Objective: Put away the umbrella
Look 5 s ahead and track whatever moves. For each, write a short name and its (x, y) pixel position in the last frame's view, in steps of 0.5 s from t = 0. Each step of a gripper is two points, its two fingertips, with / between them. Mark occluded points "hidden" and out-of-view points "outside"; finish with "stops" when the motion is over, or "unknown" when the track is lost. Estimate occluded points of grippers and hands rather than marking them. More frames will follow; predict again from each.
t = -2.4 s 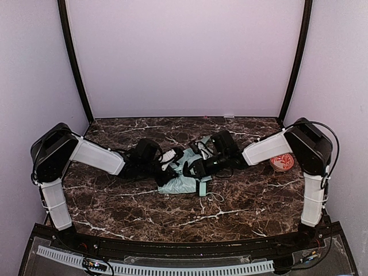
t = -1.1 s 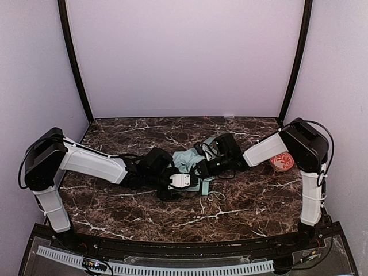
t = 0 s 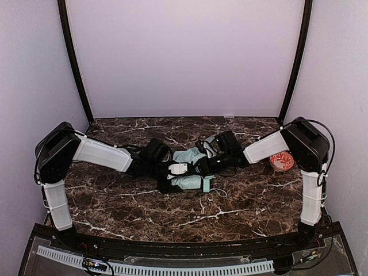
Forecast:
mint green and black folding umbrella: (186, 174) (188, 175) (191, 176) (193, 178) (194, 181) (194, 182) (193, 183) (193, 185) (192, 187) (191, 189) (190, 190)
left gripper: (175, 191)/(179, 182) (177, 193)/(182, 186) (179, 194)/(186, 190) (181, 196)/(187, 193) (179, 197)/(185, 193) (178, 197)/(185, 193) (178, 199)/(185, 195) (178, 200)/(185, 196) (174, 205)/(181, 200) (174, 207)/(180, 199) (174, 210)/(180, 198)
right gripper: (191, 174)/(192, 167) (193, 182)/(191, 169) (195, 189)/(189, 170) (186, 195)/(185, 179) (179, 197)/(183, 183) (178, 198)/(183, 184) (178, 199)/(183, 184) (178, 199)/(184, 183) (178, 200)/(184, 182) (184, 201)/(186, 187) (189, 203)/(187, 191)

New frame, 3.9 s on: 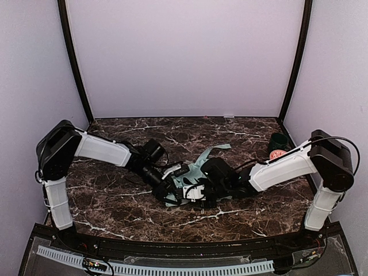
mint green and black folding umbrella: (192, 187) (191, 188) (190, 190) (189, 191) (189, 191) (191, 189) (190, 188) (189, 189) (187, 190) stops
left gripper: (174, 205)/(181, 201) (174, 207)/(181, 199) (174, 209)/(180, 198) (174, 212)/(179, 197) (176, 207)/(182, 198) (177, 204)/(185, 200) (176, 203)/(184, 201) (174, 204)/(182, 201) (170, 206)/(177, 202) (165, 199)/(164, 184) (173, 211)/(169, 193)
right gripper: (178, 200)/(184, 182) (183, 201)/(185, 186) (188, 203)/(187, 190) (194, 204)/(188, 194) (197, 197)/(191, 189) (202, 194)/(197, 180) (199, 199)/(196, 177) (186, 201)/(187, 182) (174, 202)/(178, 185) (183, 201)/(180, 187) (184, 203)/(184, 191)

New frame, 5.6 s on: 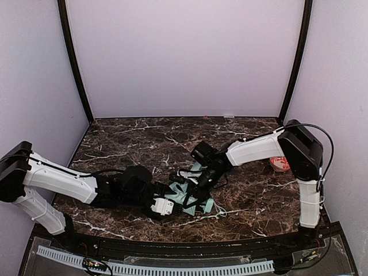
left gripper: (179, 213)/(176, 193) (180, 210)/(182, 196) (178, 207)/(183, 199) (176, 205)/(182, 202) (175, 206)/(182, 205) (175, 211)/(181, 207) (175, 212)/(180, 208) (172, 212)/(178, 208) (167, 210)/(174, 206) (158, 194)/(158, 180) (168, 202)/(166, 185)
right gripper: (186, 208)/(186, 196) (193, 205)/(190, 195) (204, 187)/(201, 180) (207, 184)/(205, 169) (193, 198)/(194, 178) (178, 207)/(183, 191) (173, 208)/(179, 193) (170, 208)/(176, 193) (169, 206)/(175, 191) (177, 207)/(175, 192) (181, 206)/(180, 194)

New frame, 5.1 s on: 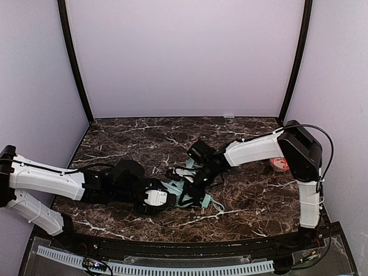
mint green and black folding umbrella: (182, 195) (182, 197) (182, 198) (184, 199) (189, 199) (189, 197) (188, 196) stops
left gripper: (173, 208)/(171, 190) (175, 212)/(178, 190) (174, 211)/(179, 195) (174, 210)/(180, 199) (175, 210)/(181, 203) (174, 208)/(181, 207) (175, 207)/(181, 205) (176, 207)/(182, 204) (173, 208)/(180, 204) (168, 208)/(174, 202) (164, 205)/(165, 188)
right gripper: (181, 205)/(181, 194) (186, 206)/(184, 195) (189, 204)/(185, 194) (194, 200)/(188, 191) (202, 194)/(197, 186) (204, 201)/(203, 182) (191, 207)/(195, 186) (180, 210)/(186, 191) (174, 208)/(180, 193) (174, 206)/(178, 192) (185, 207)/(181, 192)

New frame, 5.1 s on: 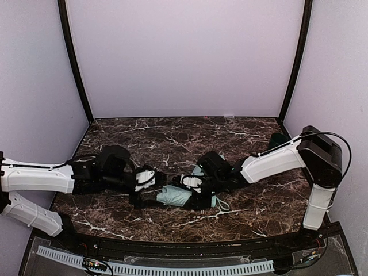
mint green and black folding umbrella: (186, 195) (186, 199) (186, 200) (187, 200) (187, 200) (189, 201) (191, 202) (193, 202) (193, 201) (193, 197) (193, 188)
left gripper: (164, 205)/(163, 186) (176, 216)/(177, 195) (176, 212)/(182, 199) (175, 209)/(181, 201) (175, 210)/(181, 202) (177, 211)/(183, 202) (180, 212)/(187, 204) (184, 214)/(190, 205) (183, 212)/(190, 203) (181, 207)/(187, 200) (182, 198)/(188, 193)
right gripper: (186, 207)/(182, 192) (190, 208)/(186, 196) (195, 204)/(190, 194) (203, 191)/(198, 187) (211, 175)/(208, 172) (213, 163)/(211, 160) (211, 152)/(209, 149) (210, 142)/(208, 139) (212, 138)/(210, 135) (217, 142)/(216, 138) (217, 167)/(216, 163)

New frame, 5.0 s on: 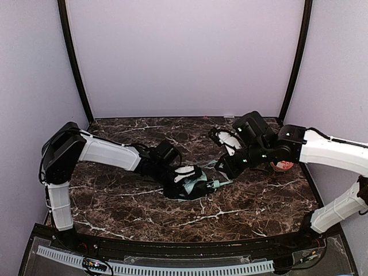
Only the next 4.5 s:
mint green and black folding umbrella: (193, 187) (189, 181) (186, 176) (183, 171) (183, 171) (180, 167) (175, 157) (174, 156) (182, 175) (190, 193)
left gripper: (182, 198)/(188, 193) (180, 192)/(187, 187) (179, 187)/(185, 180) (178, 182)/(184, 175) (178, 182)/(184, 175) (175, 178)/(182, 171) (170, 169)/(176, 161) (169, 168)/(173, 160) (172, 184)/(178, 177) (176, 201)/(183, 194)
right gripper: (217, 168)/(216, 164) (213, 180)/(214, 176) (209, 192)/(211, 187) (203, 196)/(205, 190) (192, 180)/(193, 174) (192, 187)/(193, 183) (193, 188)/(194, 185) (192, 186)/(194, 182) (193, 183)/(194, 179) (194, 181)/(194, 176)

